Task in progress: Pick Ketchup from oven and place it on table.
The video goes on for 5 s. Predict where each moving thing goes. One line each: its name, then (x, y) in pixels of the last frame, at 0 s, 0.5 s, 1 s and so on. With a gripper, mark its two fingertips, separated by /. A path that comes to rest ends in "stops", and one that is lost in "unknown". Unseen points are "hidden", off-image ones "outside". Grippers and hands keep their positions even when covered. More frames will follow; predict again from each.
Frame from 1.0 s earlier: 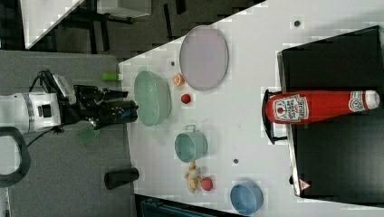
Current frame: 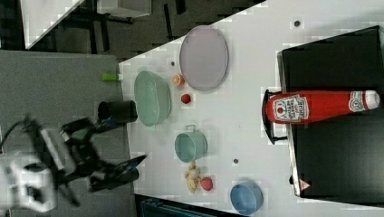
red ketchup bottle: (318, 107) (318, 107) (317, 106) (317, 105) (316, 103) (271, 98) (205, 91) (138, 83) (140, 92) (180, 110) (216, 117)
black robot gripper: (119, 122)/(146, 156) (223, 108)/(238, 147) (262, 101)/(271, 139) (274, 95)/(281, 131) (287, 90)/(291, 123) (248, 87)/(255, 118) (185, 85)/(197, 114) (122, 83)/(139, 110) (127, 94)/(144, 116) (171, 112)/(184, 127) (206, 118)/(219, 133)

